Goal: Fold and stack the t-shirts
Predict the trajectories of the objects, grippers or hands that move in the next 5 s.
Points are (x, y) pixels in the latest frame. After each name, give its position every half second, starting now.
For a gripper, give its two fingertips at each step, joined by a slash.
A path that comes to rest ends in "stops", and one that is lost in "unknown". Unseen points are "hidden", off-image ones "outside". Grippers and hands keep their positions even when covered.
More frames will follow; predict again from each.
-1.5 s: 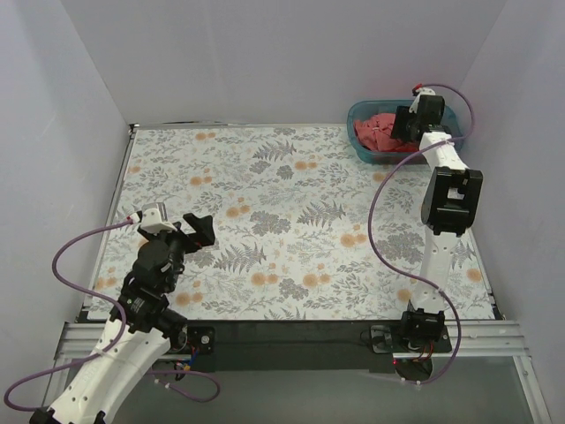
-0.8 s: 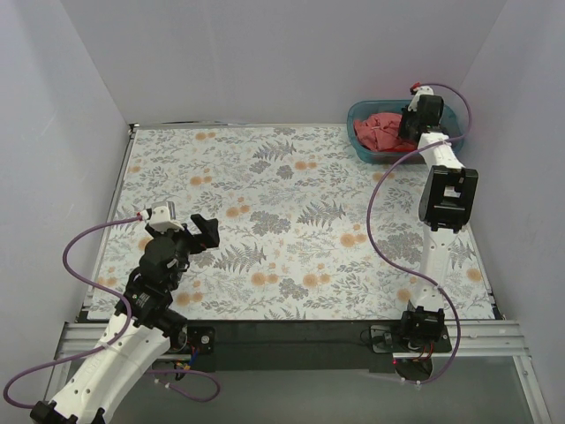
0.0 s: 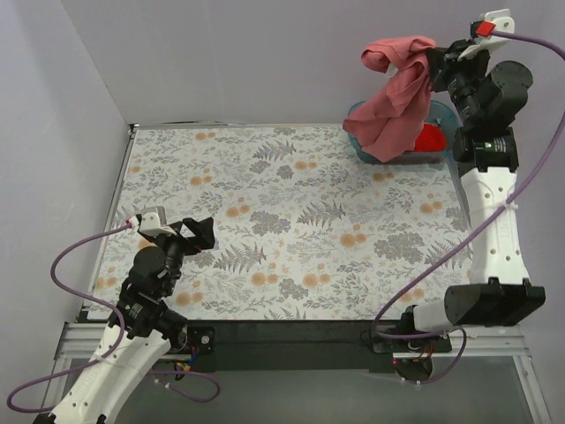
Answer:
salmon pink t-shirt: (395, 102) (349, 156) (304, 210) (284, 221) (284, 221) (284, 221) (283, 220) (281, 219) (277, 219) (276, 217) (288, 203)
robot's left gripper: (181, 221)/(212, 217) (182, 221)/(212, 217) (185, 222)/(216, 219) (207, 230)/(235, 225) (253, 253)/(278, 249) (267, 258)/(291, 261) (274, 263)/(288, 266) (258, 271)/(260, 271) (234, 265)/(236, 265) (226, 255)/(228, 255) (211, 225)/(213, 225)
robot's right gripper: (430, 47)/(430, 47) (436, 79)/(436, 79) (273, 162)/(274, 161) (289, 192)/(306, 180) (321, 239)/(338, 229) (327, 240)/(345, 231) (331, 241)/(349, 233) (332, 245)/(351, 237) (330, 242)/(346, 235) (337, 233)/(337, 233) (360, 173)/(360, 173)

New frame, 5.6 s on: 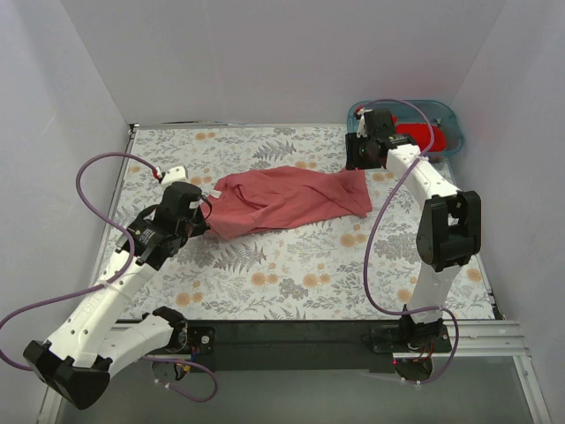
salmon pink t-shirt: (287, 199) (284, 200) (284, 200) (289, 199) (294, 202) (286, 208) (291, 210) (291, 210) (289, 208) (280, 202) (278, 202)
robot's left gripper: (199, 219)/(201, 218) (208, 226)/(210, 225) (205, 225)/(207, 224) (183, 211)/(185, 210) (159, 204)/(162, 203) (181, 215)/(183, 214) (184, 217)/(186, 216) (194, 220)/(196, 219) (206, 227)/(208, 226) (204, 221)/(207, 221) (202, 220)/(205, 220)
robot's right gripper: (346, 168)/(360, 167) (352, 220)/(365, 219) (354, 212)/(361, 211) (365, 203)/(365, 203) (369, 106)/(374, 106) (344, 210)/(354, 208) (353, 233)/(357, 234) (374, 208)/(387, 211) (357, 236)/(372, 243) (353, 232)/(353, 232) (317, 184)/(326, 187)

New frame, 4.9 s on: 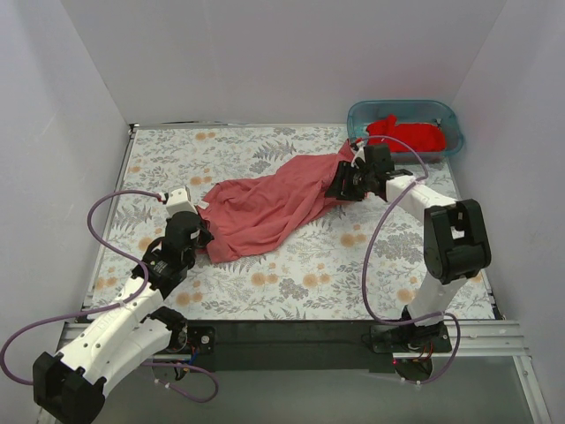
salmon pink t-shirt: (278, 202) (278, 202) (278, 202) (278, 202) (284, 208) (293, 216) (300, 223) (297, 224) (294, 226) (288, 230) (286, 230)
robot's left gripper: (202, 221)/(204, 220) (203, 221)/(205, 220) (204, 221)/(206, 221) (205, 222)/(207, 222) (204, 223)/(206, 223) (194, 220)/(196, 219) (196, 226)/(198, 225) (199, 242)/(201, 241) (192, 257)/(209, 250) (199, 240)/(212, 235) (195, 232)/(204, 226)
robot's right gripper: (325, 195)/(336, 197) (332, 194)/(336, 195) (319, 187)/(327, 189) (312, 181)/(319, 183) (324, 190)/(324, 190) (385, 257)/(387, 258) (372, 245)/(385, 248) (344, 237)/(356, 237) (334, 230)/(345, 229) (337, 224)/(348, 223) (340, 221)/(350, 220)

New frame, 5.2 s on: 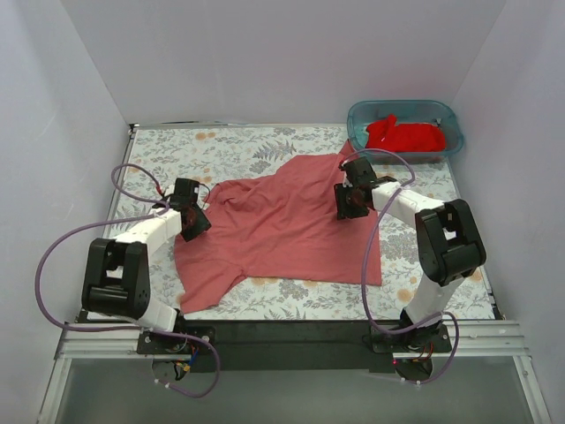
salmon pink t-shirt: (286, 230) (277, 216) (274, 197) stops
robot's left gripper: (196, 235)/(204, 229) (197, 214)/(203, 208) (194, 197)/(208, 186) (178, 240)/(195, 228) (186, 257)/(197, 248) (183, 265)/(194, 256) (186, 266)/(194, 258) (191, 261)/(192, 260) (191, 258)/(192, 256) (193, 251)/(194, 249) (195, 253)/(196, 251)
robot's right gripper: (339, 218)/(350, 217) (337, 188)/(347, 187) (330, 169)/(345, 166) (340, 209)/(360, 206) (343, 223)/(363, 220) (342, 226)/(361, 223) (342, 227)/(361, 224) (342, 226)/(361, 223) (360, 226)/(379, 227) (364, 231)/(380, 232) (364, 225)/(379, 226)

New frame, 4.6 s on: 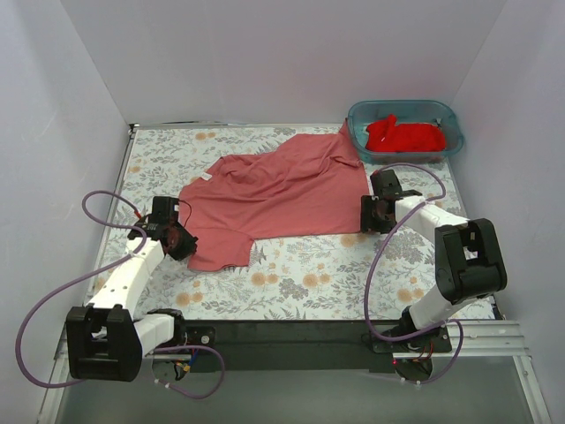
salmon pink t-shirt: (275, 195) (275, 195) (276, 195) (278, 197) (282, 199) (282, 199) (282, 199) (283, 198) (283, 197) (273, 157) (248, 187)
robot's left gripper: (193, 251)/(195, 249) (195, 253)/(196, 251) (194, 252)/(196, 250) (193, 251)/(194, 250) (191, 249)/(193, 247) (191, 248)/(193, 247) (192, 247)/(194, 245) (192, 246)/(194, 245) (189, 232)/(190, 231) (124, 132)/(126, 130) (1, 143)/(3, 140)
robot's right gripper: (364, 231)/(380, 232) (364, 226)/(379, 227) (368, 228)/(374, 229) (367, 228)/(375, 228) (383, 230)/(394, 232) (382, 227)/(393, 230) (383, 229)/(392, 231) (386, 230)/(389, 231) (388, 229)/(388, 229) (420, 135)/(420, 135) (472, 132)/(472, 132)

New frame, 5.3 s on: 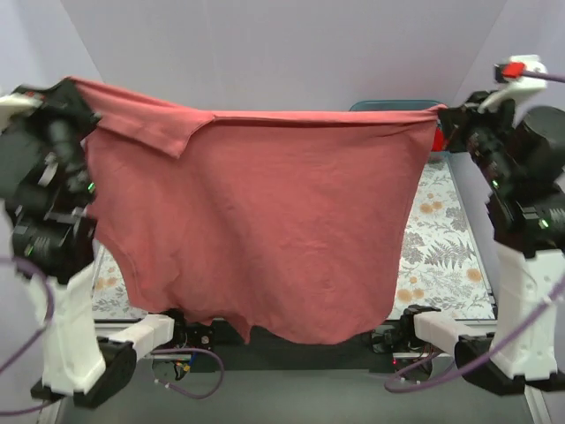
salmon pink t-shirt: (256, 216) (282, 252) (290, 238) (291, 235) (291, 238) (293, 242) stops
robot's left gripper: (70, 77)/(72, 75) (190, 157)/(192, 157) (199, 154)/(201, 153) (203, 156)/(204, 155) (201, 166)/(203, 165) (202, 189)/(204, 188) (206, 205)/(207, 203) (208, 211)/(209, 210) (211, 216)/(213, 215) (223, 223)/(224, 222) (222, 196)/(223, 194)
robot's right gripper: (440, 109)/(440, 109) (382, 172)/(382, 172) (379, 166)/(379, 166) (384, 157)/(384, 157) (388, 168)/(388, 168) (393, 170)/(393, 170) (390, 187)/(390, 187) (389, 198)/(389, 198) (384, 198)/(393, 199) (361, 182)/(374, 182) (284, 203)/(291, 197)

